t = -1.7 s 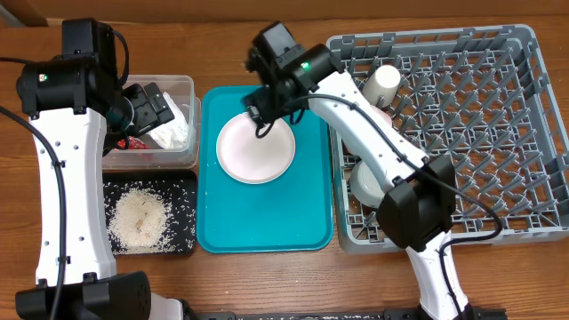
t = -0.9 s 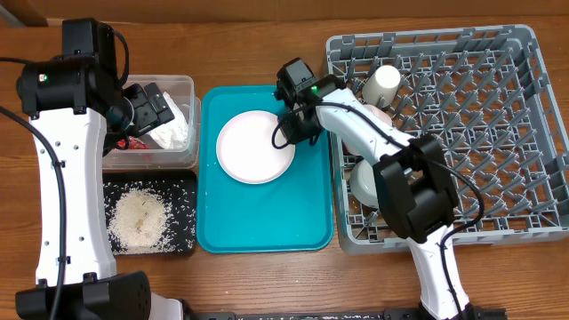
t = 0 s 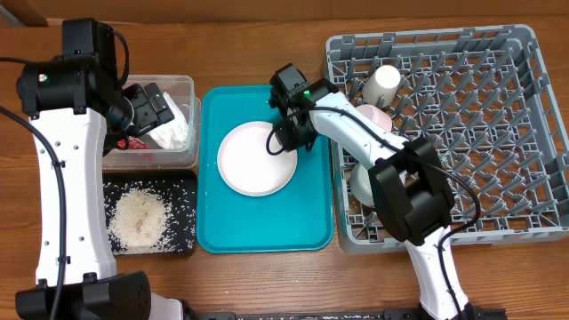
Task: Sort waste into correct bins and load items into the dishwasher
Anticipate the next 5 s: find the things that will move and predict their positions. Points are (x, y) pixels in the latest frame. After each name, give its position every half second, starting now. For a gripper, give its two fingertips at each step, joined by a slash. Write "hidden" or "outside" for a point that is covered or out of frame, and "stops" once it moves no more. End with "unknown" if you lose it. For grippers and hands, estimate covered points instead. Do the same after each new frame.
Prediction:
pink plate: (257, 158) (259, 151) (330, 99) (444, 84) (462, 70) (456, 77) (438, 81) (429, 88) stops
robot's right gripper: (291, 144)/(293, 143) (292, 145)/(292, 145) (378, 81)/(378, 81) (494, 73)/(494, 73) (516, 68)/(517, 68) (498, 81)/(498, 81) (466, 81)/(466, 81) (435, 79)/(447, 79) (406, 79)/(429, 78) (324, 93)/(366, 90) (322, 95)/(363, 91)

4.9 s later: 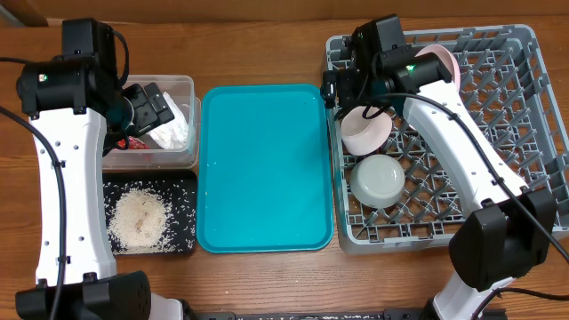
robot's left gripper: (117, 144)/(163, 117) (117, 144)/(163, 118) (117, 144)/(163, 117) (117, 144)/(163, 118) (117, 144)/(163, 117) (117, 144)/(163, 117) (117, 144)/(163, 117) (117, 144)/(163, 118) (116, 144)/(163, 117) (96, 166)/(153, 137) (117, 217)/(174, 197)
robot's right gripper: (322, 95)/(363, 91) (324, 91)/(366, 88) (403, 69)/(467, 59) (456, 152)/(519, 151) (434, 167)/(478, 168) (408, 177)/(452, 176) (398, 184)/(442, 178) stops

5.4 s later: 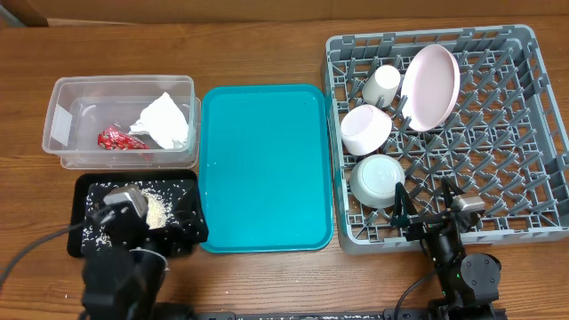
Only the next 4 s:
robot's left gripper: (147, 198)/(194, 187) (146, 178)/(189, 175) (157, 188)/(200, 184) (154, 187)/(202, 188) stops
robot's right gripper: (398, 184)/(442, 178) (398, 184)/(442, 178) (398, 184)/(442, 178) (398, 184)/(442, 178) (398, 184)/(442, 178) (404, 182)/(449, 178) (420, 180)/(470, 177) stops

